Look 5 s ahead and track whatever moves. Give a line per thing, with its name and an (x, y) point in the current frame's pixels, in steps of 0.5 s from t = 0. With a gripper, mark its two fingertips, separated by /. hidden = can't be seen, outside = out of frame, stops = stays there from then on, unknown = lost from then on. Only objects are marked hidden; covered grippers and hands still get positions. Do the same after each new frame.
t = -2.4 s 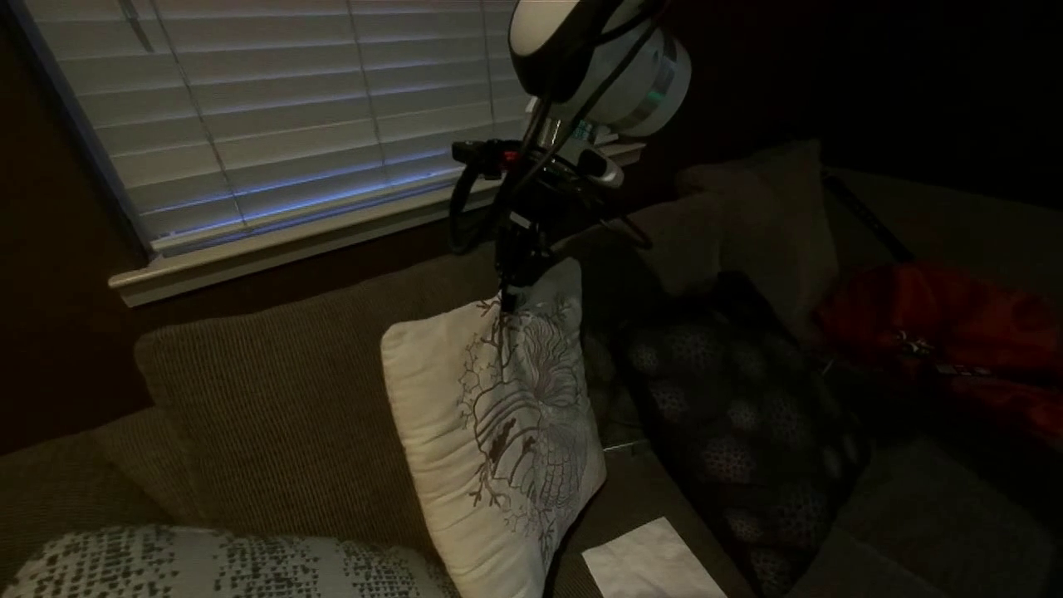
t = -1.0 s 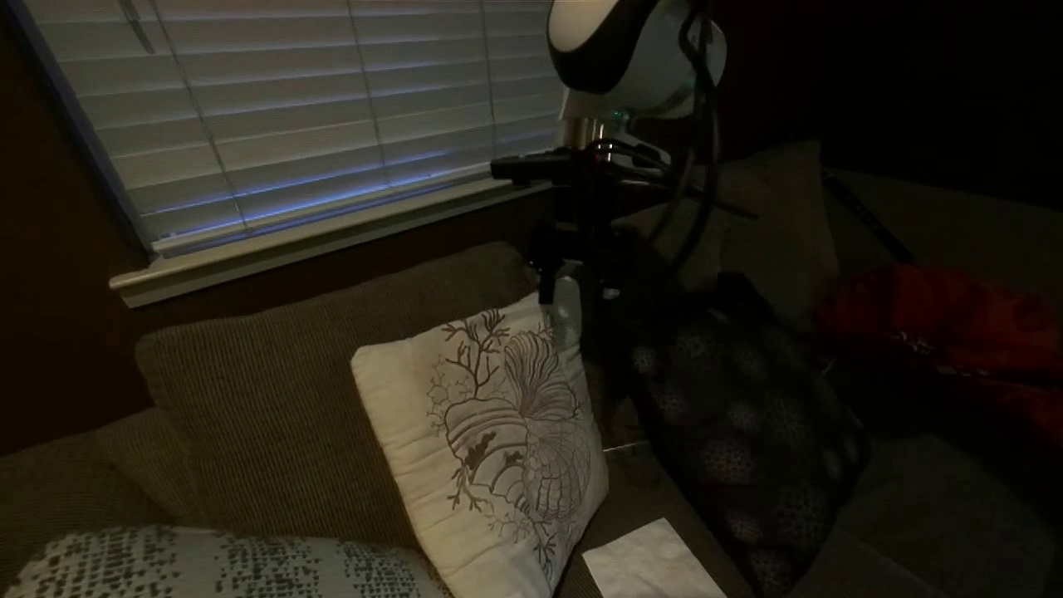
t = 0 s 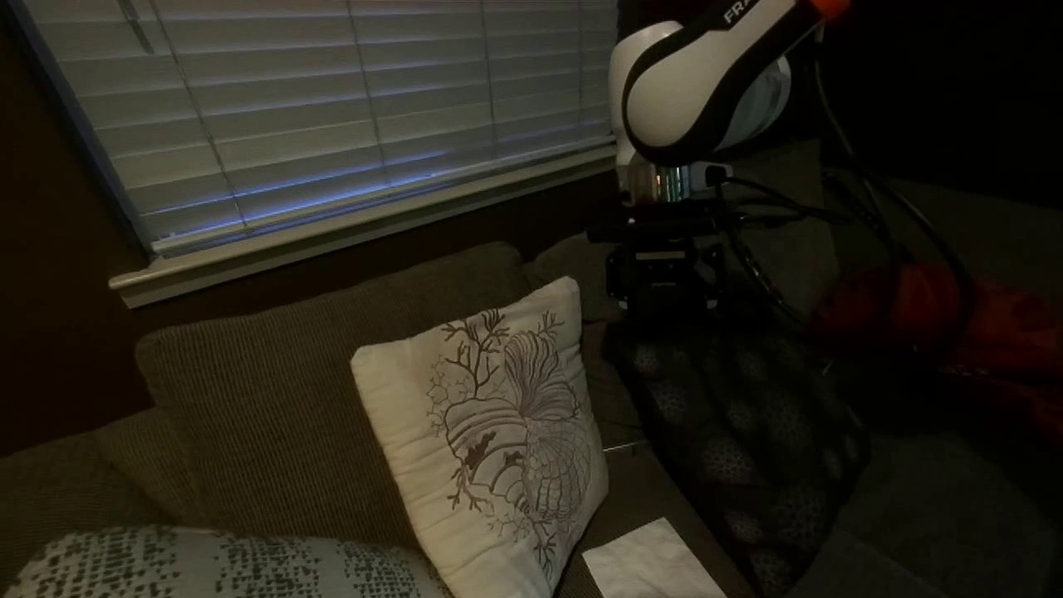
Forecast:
black patterned pillow: (742, 424) (742, 424) (742, 424) (742, 424) (742, 424) (742, 424) (743, 423) (745, 422) (746, 420) (747, 412) (734, 387)
gripper: (703, 322)/(638, 322) (703, 303)/(641, 307) (717, 301)/(659, 298) (745, 302)/(689, 299) (752, 308)/(699, 308) (729, 307)/(678, 305) (720, 330)/(680, 330) (706, 327)/(692, 327) (702, 324)/(700, 324) (719, 305)/(717, 305) (731, 276)/(729, 276)

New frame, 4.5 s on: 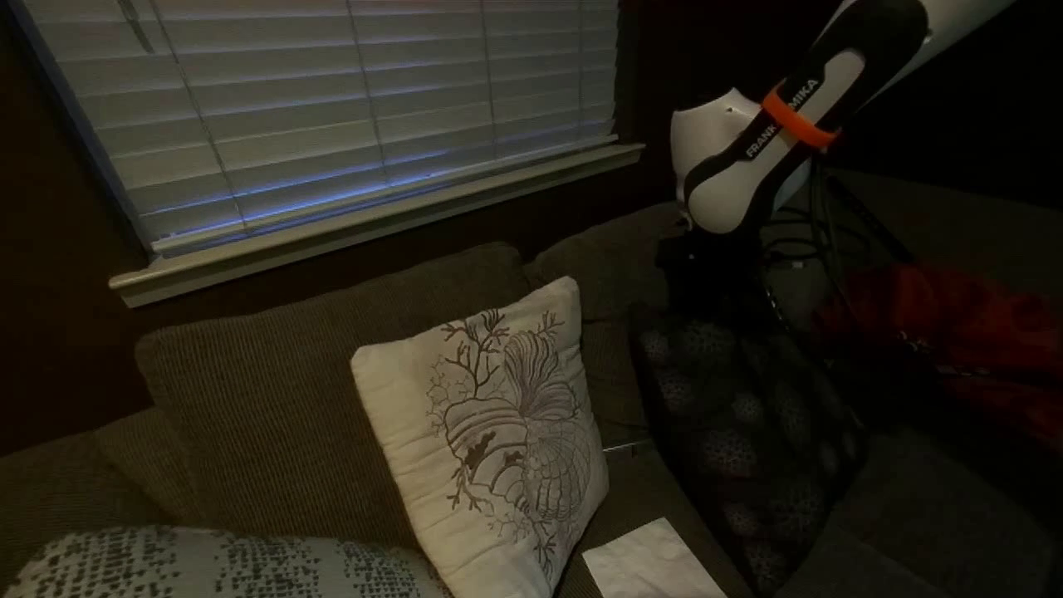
black patterned pillow: (747, 414) (735, 389) (728, 371) (720, 356) (718, 353) (719, 356) (721, 366) (725, 370) (720, 377) (715, 384) (713, 389)
gripper: (718, 306)/(715, 306) (731, 278)/(729, 278) (724, 261)/(722, 261) (713, 241)/(711, 241) (717, 241)/(715, 241) (718, 242)/(716, 242) (730, 258)/(727, 259) (714, 238)/(712, 239) (703, 239)/(700, 240) (692, 221)/(689, 223) (683, 198)/(656, 213)

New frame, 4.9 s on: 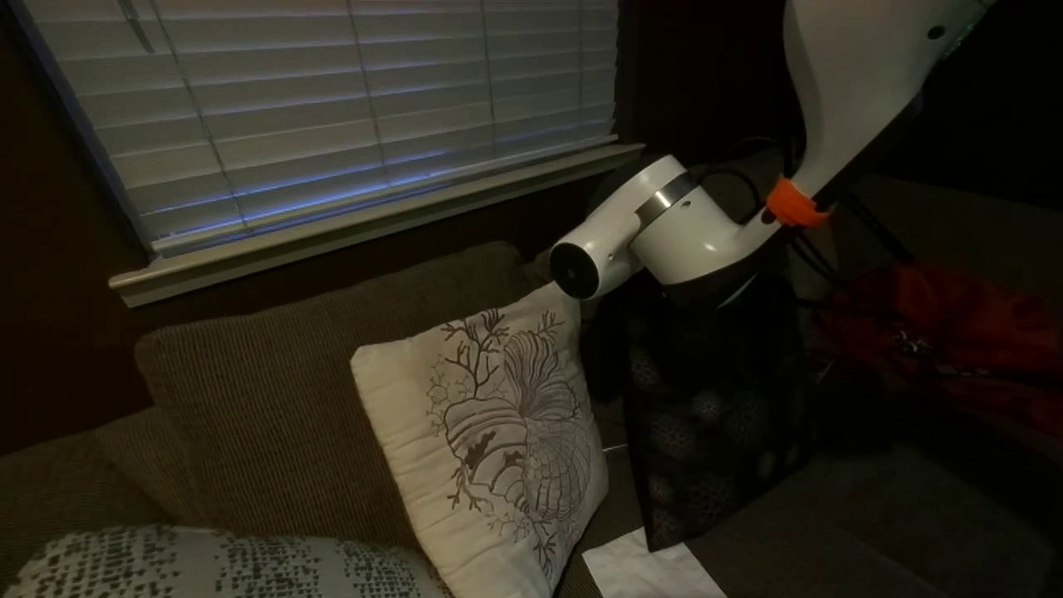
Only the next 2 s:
gripper: (685, 201)/(665, 213) (688, 182)/(641, 209) (729, 173)/(668, 199) (742, 186)/(674, 204) (786, 195)/(712, 216)

